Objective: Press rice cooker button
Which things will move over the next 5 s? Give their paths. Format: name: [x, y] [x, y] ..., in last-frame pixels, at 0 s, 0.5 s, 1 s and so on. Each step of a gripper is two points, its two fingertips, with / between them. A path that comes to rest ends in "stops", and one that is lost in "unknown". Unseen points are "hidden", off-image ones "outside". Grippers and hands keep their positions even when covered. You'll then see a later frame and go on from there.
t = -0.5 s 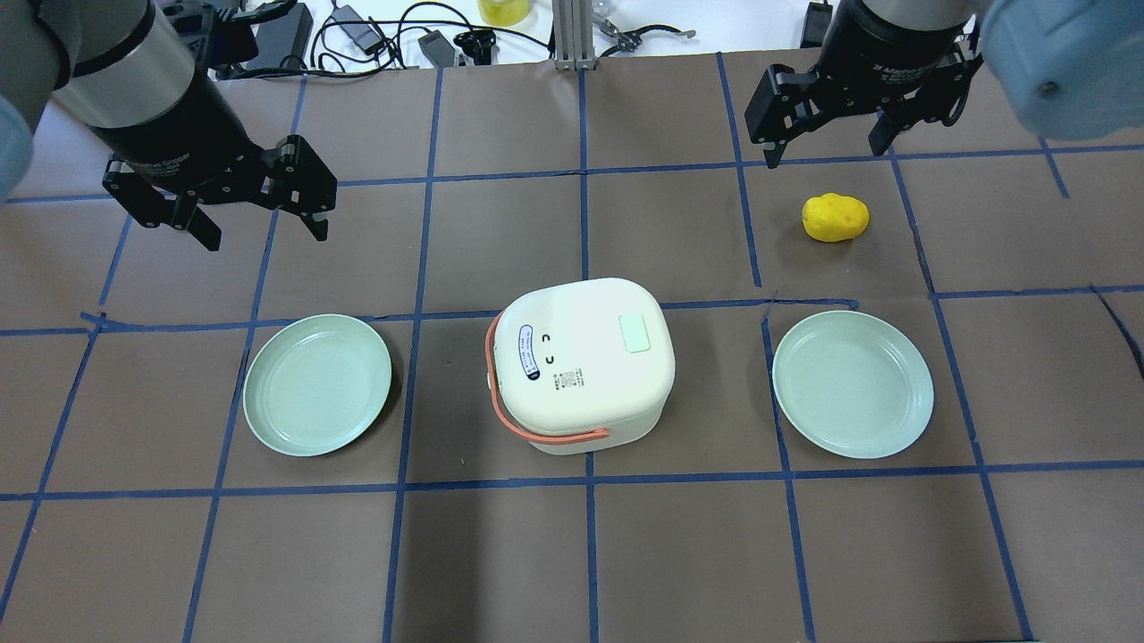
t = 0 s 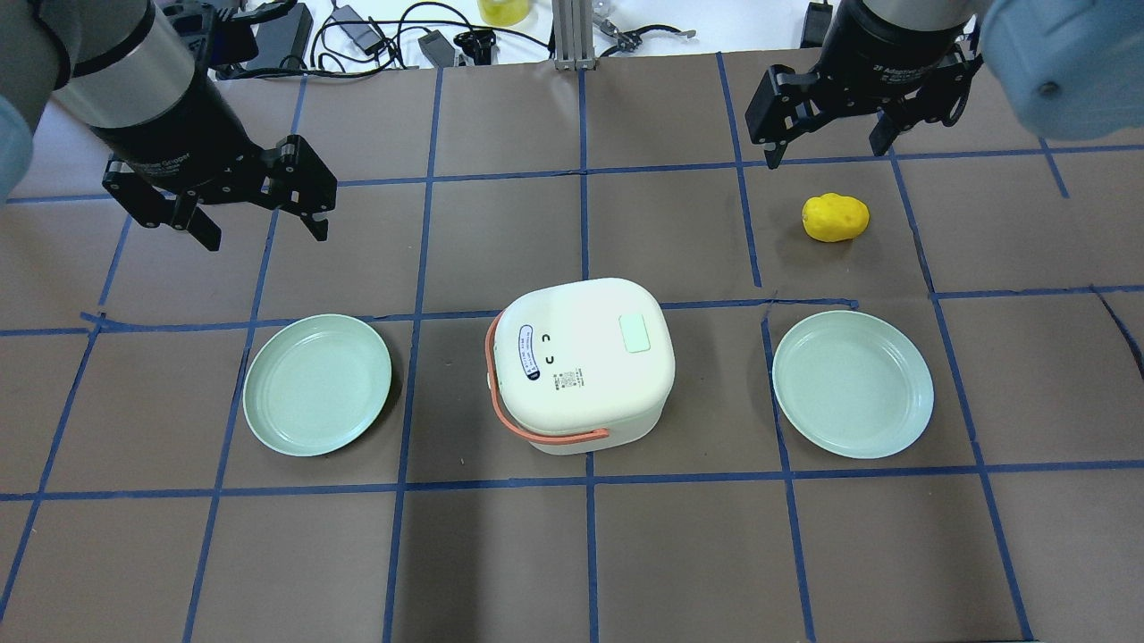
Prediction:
white rice cooker lid: [583, 352] [583, 352] [583, 352] [583, 352] [583, 352] [583, 352] [583, 352] [583, 352] [583, 349] [584, 354] [529, 331]
robot's right gripper: [775, 159]/[873, 149] [773, 160]/[871, 149] [772, 161]/[870, 150] [771, 179]/[817, 175] [700, 254]/[700, 254] [651, 323]/[651, 323] [637, 343]/[637, 343] [636, 342]/[636, 342] [634, 335]/[634, 335] [646, 305]/[686, 299] [693, 213]/[786, 198]

